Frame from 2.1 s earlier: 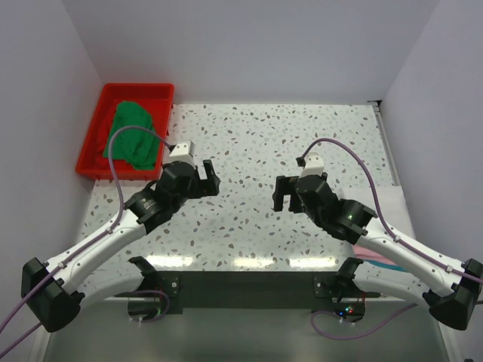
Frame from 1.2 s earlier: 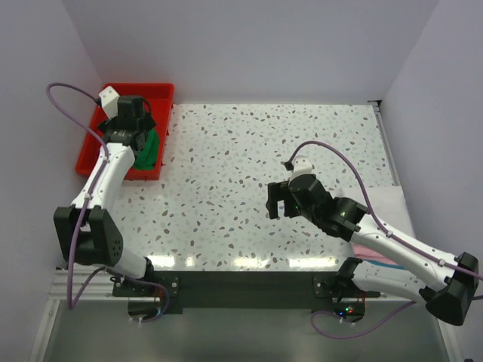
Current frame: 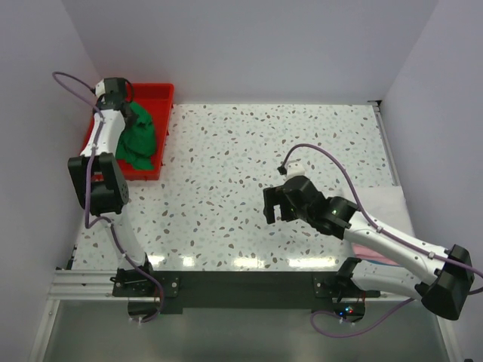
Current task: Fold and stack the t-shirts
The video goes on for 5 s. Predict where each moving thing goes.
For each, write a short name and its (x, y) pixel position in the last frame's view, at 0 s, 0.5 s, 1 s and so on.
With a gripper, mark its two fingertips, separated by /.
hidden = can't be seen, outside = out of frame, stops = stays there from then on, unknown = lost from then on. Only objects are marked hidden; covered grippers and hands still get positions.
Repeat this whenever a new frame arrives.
green t-shirt: (134, 136) (131, 88) (175, 92) (223, 168) (226, 160) (226, 160) (226, 160) (228, 159) (227, 172) (220, 183) (220, 189)
robot's left gripper: (128, 124)/(129, 124) (112, 30)/(113, 30) outside (207, 109)/(217, 104) (201, 153)/(205, 151) (196, 187)/(202, 185) (195, 200)/(205, 195) (199, 193)/(199, 193) (159, 152)/(159, 152) (154, 158)/(154, 157) (152, 157)/(160, 153)
robot's right gripper: (264, 211)/(289, 204) (260, 200)/(285, 193) (263, 189)/(289, 183) (265, 192)/(291, 189) (250, 218)/(268, 213) (241, 230)/(253, 226) (242, 230)/(248, 228) (264, 203)/(264, 203) (297, 207)/(297, 207) (235, 261)/(251, 249) (241, 188)/(252, 185)

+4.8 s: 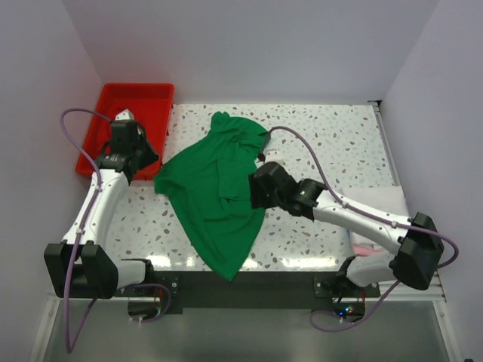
green t-shirt: (220, 189) (220, 189) (220, 189) (220, 189) (220, 189) (220, 187) (225, 186) (225, 186) (225, 186) (226, 185) (234, 176)
robot's left gripper: (151, 158)/(157, 155) (183, 177)/(188, 175) (182, 203)/(185, 202) (182, 204)/(186, 203) (187, 213)/(191, 211) (205, 234)/(209, 233) (230, 257)/(239, 261) (230, 264)/(240, 271) (225, 270)/(236, 277) (226, 274)/(229, 276) (229, 232)/(229, 232)
robot's right gripper: (250, 200)/(266, 197) (226, 186)/(234, 183) (213, 201)/(220, 197) (222, 193)/(226, 191) (224, 191)/(224, 191) (254, 175)/(254, 175) (302, 169)/(302, 169) (304, 170)/(304, 170) (305, 170)/(305, 170) (305, 170)/(305, 170) (318, 157)/(318, 157)

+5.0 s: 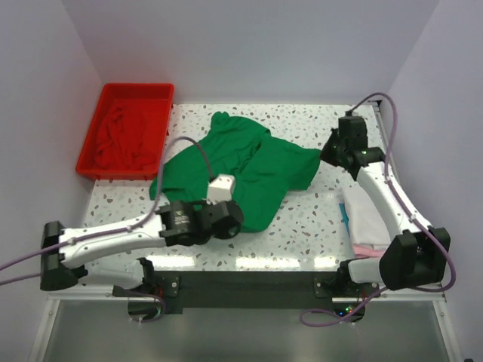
green t-shirt: (235, 174) (252, 162) (263, 169) (259, 125) (260, 78) (251, 123) (246, 158) (247, 163) (248, 159) stops
robot's left gripper: (227, 224)/(227, 224) (170, 160)/(170, 160) (167, 115)/(167, 115) (193, 54)/(193, 54) (143, 12)/(143, 12) (170, 138)/(170, 138) (162, 201)/(162, 201) (163, 188)/(163, 188) (167, 176)/(167, 176) (168, 174)/(169, 173) (164, 172)/(175, 163)
robot's right gripper: (321, 154)/(321, 154) (369, 105)/(369, 105) (366, 64)/(366, 64) (335, 39)/(335, 39) (364, 20)/(364, 20) (335, 154)/(335, 154) (332, 213)/(332, 213) (329, 190)/(329, 190) (323, 164)/(323, 164) (319, 160)/(319, 160) (310, 148)/(322, 156)

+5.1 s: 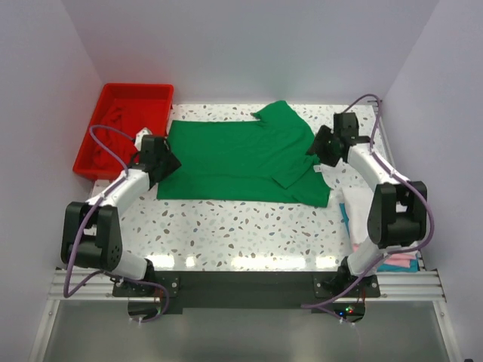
green t-shirt: (248, 158) (248, 158) (248, 158) (248, 158) (248, 158) (248, 158) (248, 158) (248, 158) (247, 158) (247, 159) (248, 168)
robot's left gripper: (168, 172)/(178, 163) (185, 191)/(191, 188) (184, 195)/(190, 192) (183, 197)/(189, 193) (183, 197)/(189, 193) (181, 197)/(190, 192) (163, 195)/(174, 186) (159, 207)/(170, 198) (157, 204)/(167, 195) (162, 195)/(162, 195) (157, 204)/(157, 204)
robot's right gripper: (307, 153)/(319, 160) (291, 180)/(300, 184) (286, 182)/(294, 186) (289, 181)/(289, 181) (283, 164)/(283, 164) (273, 144)/(282, 148) (295, 174)/(307, 179) (313, 198)/(329, 206) (315, 199)/(326, 206) (323, 196)/(323, 196) (333, 198)/(333, 198)

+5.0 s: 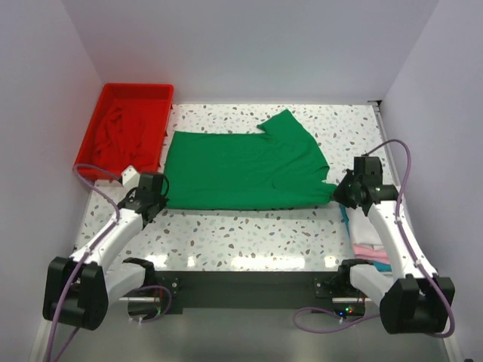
green t-shirt: (248, 167) (250, 185) (250, 185) (250, 185) (250, 185) (250, 185) (250, 185) (250, 185) (252, 182) stops
robot's left gripper: (157, 203)/(157, 203) (151, 214)/(161, 203) (170, 147)/(177, 143) (177, 136)/(183, 133) (178, 139)/(185, 136) (178, 138)/(185, 136) (176, 138)/(183, 136) stops
robot's right gripper: (333, 197)/(333, 197) (326, 204)/(345, 217) (315, 133)/(329, 140) (304, 111)/(316, 115) (289, 120)/(300, 121) (290, 121)/(295, 121) (294, 122)/(294, 122) (296, 119)/(296, 119) (303, 108)/(303, 108) (303, 111)/(303, 111) (303, 112)/(303, 112)

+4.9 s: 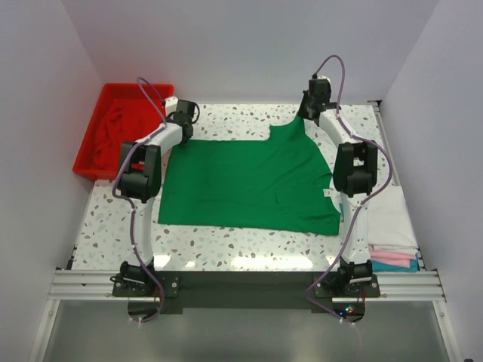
green t-shirt: (252, 182) (252, 181) (253, 176) (253, 165) (252, 163) (252, 169) (252, 174) stops
robot's left gripper: (175, 138)/(180, 136) (177, 139)/(182, 137) (181, 132)/(182, 131) (179, 116)/(180, 116) (178, 129)/(179, 128) (173, 135)/(174, 134) (171, 151)/(172, 151) (170, 161)/(173, 159) (169, 156)/(178, 151) (190, 162)/(198, 159) (191, 162)/(198, 159)
robot's right gripper: (303, 112)/(303, 112) (305, 112)/(305, 112) (308, 108)/(308, 108) (312, 90)/(312, 90) (314, 119)/(314, 119) (319, 133)/(319, 133) (322, 154)/(322, 154) (322, 166)/(323, 167) (311, 161)/(322, 166) (286, 146)/(296, 149) (283, 155)/(293, 157)

